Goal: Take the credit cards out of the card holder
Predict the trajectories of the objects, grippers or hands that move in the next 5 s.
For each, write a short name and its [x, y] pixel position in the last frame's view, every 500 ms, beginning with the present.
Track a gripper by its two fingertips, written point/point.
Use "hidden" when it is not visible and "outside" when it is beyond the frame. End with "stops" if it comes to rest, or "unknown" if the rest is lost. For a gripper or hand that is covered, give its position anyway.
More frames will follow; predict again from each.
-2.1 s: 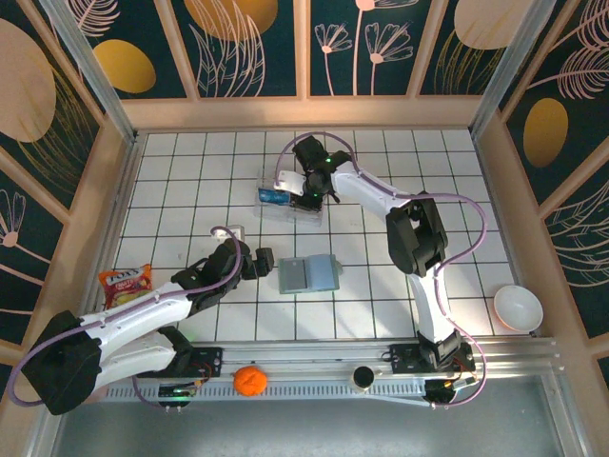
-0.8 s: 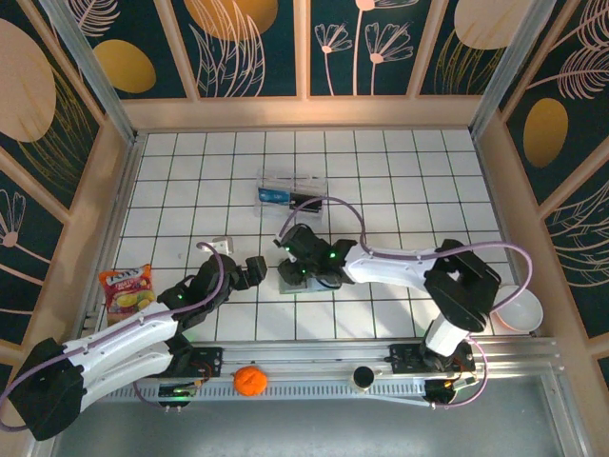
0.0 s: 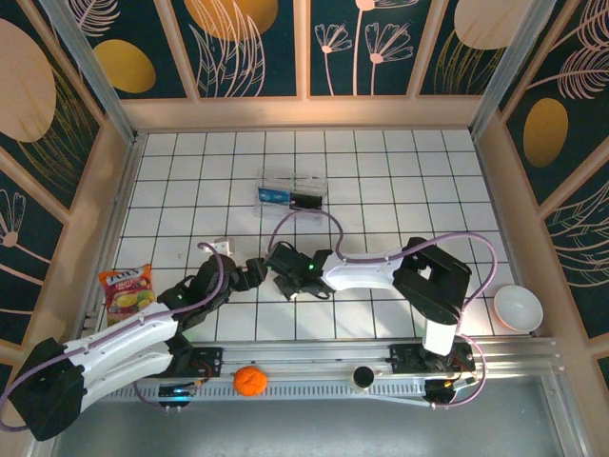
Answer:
robot's left gripper: [233, 267]/[260, 262] [249, 270]/[271, 267] [245, 264]/[268, 261] [260, 271]/[270, 270] [282, 273]/[283, 273] [286, 276]/[286, 276] [288, 279]/[292, 279] [320, 284]/[325, 285] [309, 272]/[318, 275] [282, 270]/[291, 271] [284, 270]/[292, 271]
robot's right gripper: [289, 278]/[289, 277] [290, 271]/[296, 268] [286, 280]/[292, 276] [292, 278]/[292, 278] [291, 278]/[291, 278] [295, 279]/[295, 279] [316, 274]/[329, 271] [329, 265]/[340, 265] [329, 268]/[336, 267] [323, 280]/[324, 280] [308, 272]/[314, 271]

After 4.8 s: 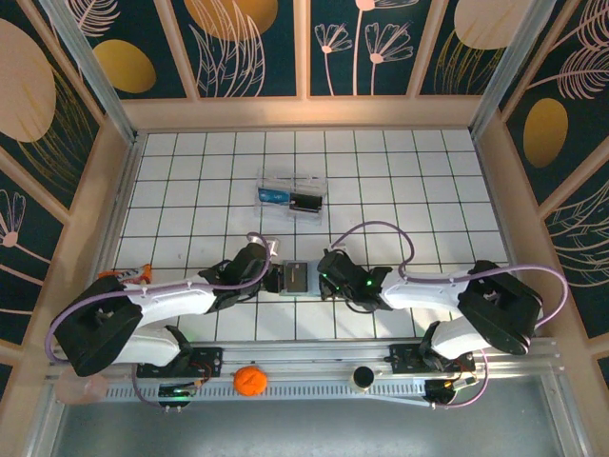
black credit card: [297, 277] [297, 277] [297, 277] [297, 277] [297, 277] [300, 277] [304, 276] [309, 274] [314, 273] [315, 267] [314, 258]
robot's left gripper: [281, 272]/[290, 273] [279, 270]/[288, 271] [273, 270]/[283, 271] [273, 271]/[282, 272] [287, 271]/[290, 271] [291, 273]/[291, 273] stops
robot's right gripper: [324, 281]/[327, 280] [296, 274]/[303, 273] [299, 275]/[305, 274] [302, 276]/[308, 275] [304, 272]/[310, 271] [308, 274]/[313, 274] [308, 275]/[312, 275] [315, 274]/[315, 274] [324, 269]/[324, 269] [319, 271]/[321, 271] [318, 266]/[318, 266]

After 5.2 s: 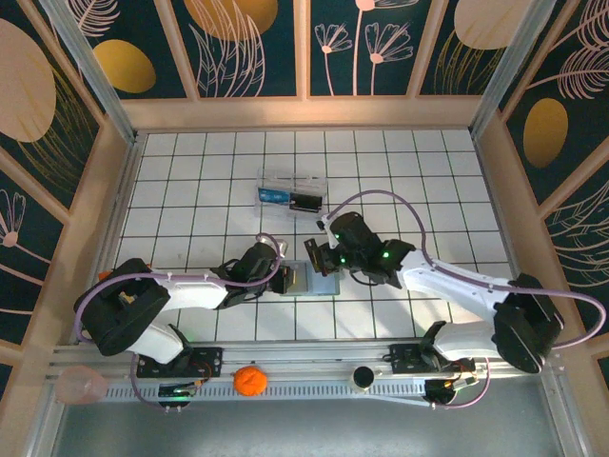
black credit card: [313, 254] [300, 207] [305, 203] [305, 203] [305, 202] [305, 201] [305, 200] [305, 200] [305, 198] [306, 193] [306, 191]
robot's left gripper: [292, 275]/[292, 275] [276, 262]/[302, 266] [248, 259]/[278, 258] [245, 261]/[275, 259] [245, 263]/[275, 261] [245, 264]/[275, 262] [246, 264]/[275, 262] [246, 266]/[276, 263] [247, 267]/[276, 264] [249, 266]/[277, 263] [248, 262]/[275, 259]
robot's right gripper: [317, 254]/[317, 254] [307, 212]/[307, 212] [305, 200]/[305, 200] [305, 200]/[305, 199] [304, 199]/[304, 199] [304, 197]/[304, 197] [304, 196]/[304, 196] [306, 197]/[306, 197] [306, 202]/[307, 195] [295, 180]/[301, 169] [295, 196]/[306, 189]

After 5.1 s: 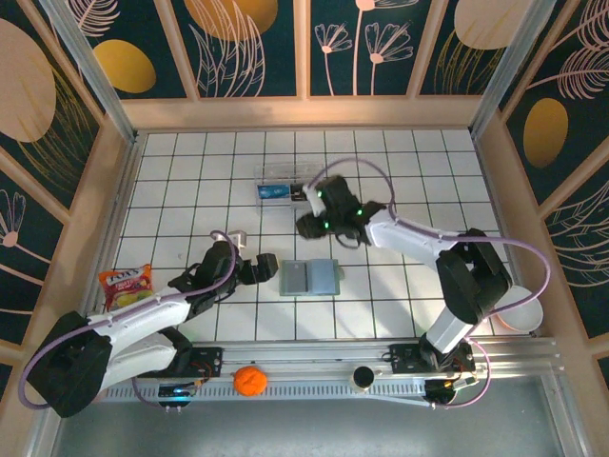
robot's left gripper: [246, 263]/[273, 260] [240, 269]/[268, 264] [238, 271]/[265, 266] [257, 271]/[268, 270] [283, 279]/[284, 279] [283, 282]/[283, 282] [308, 278]/[314, 279] [321, 282]/[327, 284] [275, 272]/[284, 272] [275, 277]/[284, 278] [267, 266]/[286, 267]
robot's right gripper: [300, 226]/[310, 220] [287, 283]/[297, 275] [290, 285]/[293, 282] [295, 284]/[295, 284] [291, 282]/[291, 282] [308, 279]/[318, 276] [324, 264]/[337, 262] [333, 267]/[345, 266] [305, 270]/[311, 269] [300, 271]/[306, 270] [334, 173]/[344, 175]

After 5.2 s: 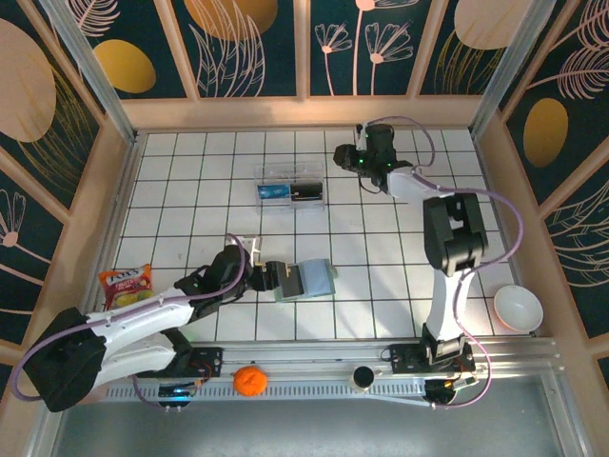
clear plastic tray: [289, 188] [286, 190] [283, 192] [279, 196] [275, 200] stops
black credit card: [306, 191] [303, 193] [300, 196] [295, 201] [291, 206] stops
black credit card: [291, 281] [291, 281] [291, 281] [291, 281] [291, 281] [291, 281] [291, 281] [292, 281] [293, 280] [295, 280] [303, 278]
blue credit card: [274, 191] [271, 193] [267, 196] [263, 198] [259, 200] stops
robot's left gripper: [263, 267]/[284, 267] [256, 268]/[281, 268] [254, 270]/[278, 270] [247, 269]/[273, 268] [260, 280]/[276, 280] [282, 277]/[284, 278] stops
robot's right gripper: [336, 155]/[343, 157] [323, 167]/[326, 168] [316, 193]/[318, 194] [310, 202]/[316, 203] [287, 274]/[293, 274] [291, 278]/[297, 278] [295, 278]/[300, 278] [299, 279]/[304, 280] [298, 278]/[305, 279] [301, 279]/[306, 279] [307, 278]/[307, 278]

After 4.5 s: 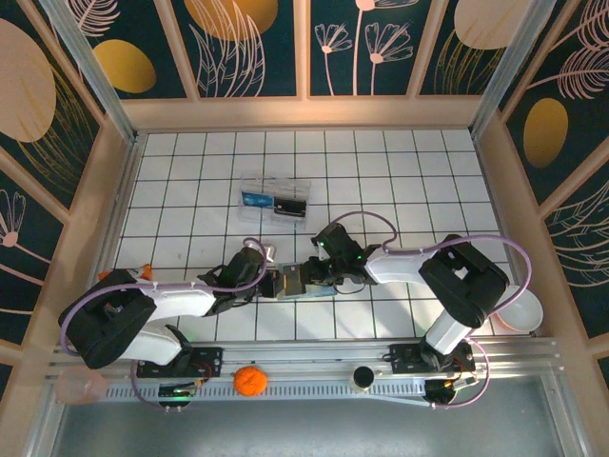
black credit card: [295, 280] [303, 278] [309, 277] [311, 277] [312, 277] [309, 244] [295, 205] [288, 194] [289, 197] [290, 200] [290, 203]
robot's left gripper: [283, 280]/[283, 280] [283, 280]/[283, 280] [284, 280]/[284, 280] [284, 279]/[285, 279] [285, 279]/[285, 279] [285, 278]/[285, 278] [260, 266]/[287, 266] [244, 275]/[272, 271] stops
robot's right gripper: [301, 278]/[306, 279] [307, 278]/[307, 278] [320, 274]/[320, 274] [319, 274]/[319, 274] [312, 276]/[314, 276] [313, 249]/[313, 249] [305, 210]/[305, 210] [295, 196]/[295, 196] [291, 196]/[291, 196] [291, 196]/[291, 196] [292, 202]/[292, 202]

